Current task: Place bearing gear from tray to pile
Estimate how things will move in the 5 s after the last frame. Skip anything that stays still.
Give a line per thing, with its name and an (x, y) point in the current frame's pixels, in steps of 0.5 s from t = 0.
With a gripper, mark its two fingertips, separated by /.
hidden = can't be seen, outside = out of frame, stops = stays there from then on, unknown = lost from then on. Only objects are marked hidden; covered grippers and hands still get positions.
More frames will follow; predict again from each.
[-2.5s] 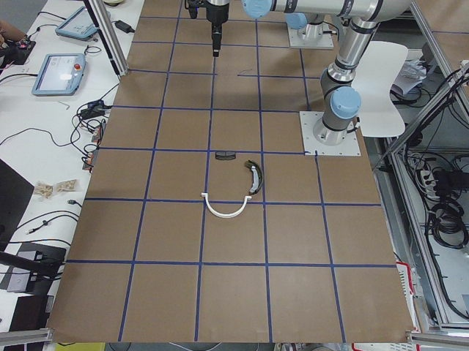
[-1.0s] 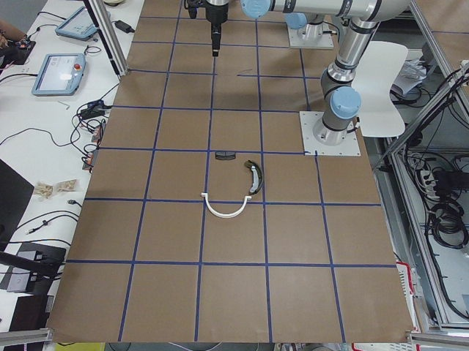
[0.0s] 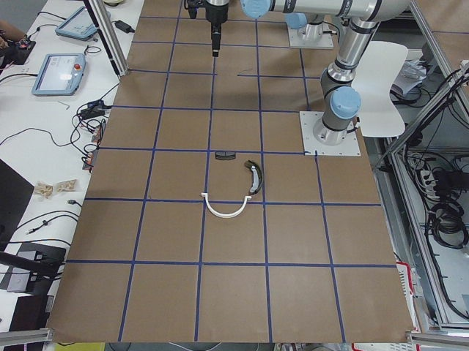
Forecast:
robot's left gripper: (215, 57)/(215, 43) (216, 57)/(215, 43) (216, 57)/(215, 43) (216, 57)/(216, 43) (217, 58)/(216, 43) (217, 58)/(216, 43) (217, 58)/(217, 43) (219, 57)/(220, 42) (220, 63)/(221, 48) (223, 79)/(223, 66) (225, 84)/(225, 72)
robot's right gripper: outside outside outside outside (218, 10)/(219, 9) (220, 44)/(221, 42) (229, 76)/(230, 74) (230, 81)/(232, 79) (215, 58)/(223, 50) (208, 29)/(216, 22) (212, 5)/outside

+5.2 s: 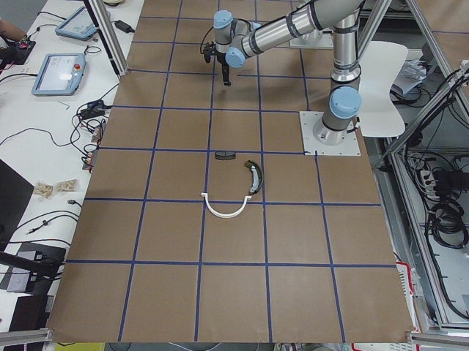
small black bearing gear: (229, 83) (228, 86) (227, 85) (226, 84) (225, 87) (223, 114) (223, 137) (224, 151) (226, 164) (228, 175) (228, 175)
robot's left gripper: (226, 85)/(226, 73) (228, 89)/(228, 77) (229, 90)/(229, 79) (229, 88)/(229, 84) (224, 85)/(224, 82) (219, 109)/(219, 105) (224, 146)/(225, 142) (225, 170)/(225, 166) (225, 178)/(227, 170) (217, 170)/(221, 152) (207, 123)/(209, 106)
robot's right gripper: outside outside outside outside outside outside outside outside outside outside (212, 17)/(214, 16)

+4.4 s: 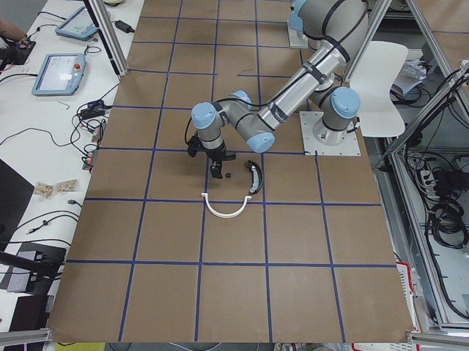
robot's left gripper: (220, 176)/(223, 159) (208, 136)/(211, 118) (210, 86)/(211, 71) (220, 65)/(221, 51) (219, 64)/(220, 50) (219, 65)/(219, 50) (224, 69)/(225, 56) (228, 77)/(227, 65) (230, 82)/(230, 71) (229, 87)/(229, 75) (230, 86)/(230, 81)
robot's right gripper: outside (212, 9)/(213, 8) (215, 43)/(217, 41) (226, 71)/(228, 69) (225, 76)/(230, 71) (214, 40)/(222, 34) (222, 7)/outside outside outside outside outside

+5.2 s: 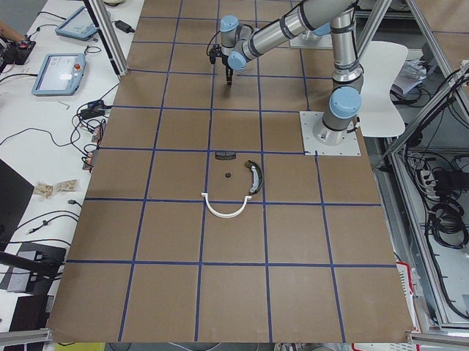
small black bearing gear: (229, 83) (221, 87) (214, 93) (217, 130) (221, 161) (223, 163) (224, 165) stops
robot's left gripper: (230, 85)/(230, 82) (220, 78)/(221, 75) (214, 91)/(215, 87) (217, 137)/(217, 132) (222, 162)/(222, 157) (226, 166)/(227, 162) (225, 169)/(226, 161) (222, 161)/(224, 143) (223, 108)/(222, 92) (222, 65)/(221, 51) (223, 56)/(223, 41)

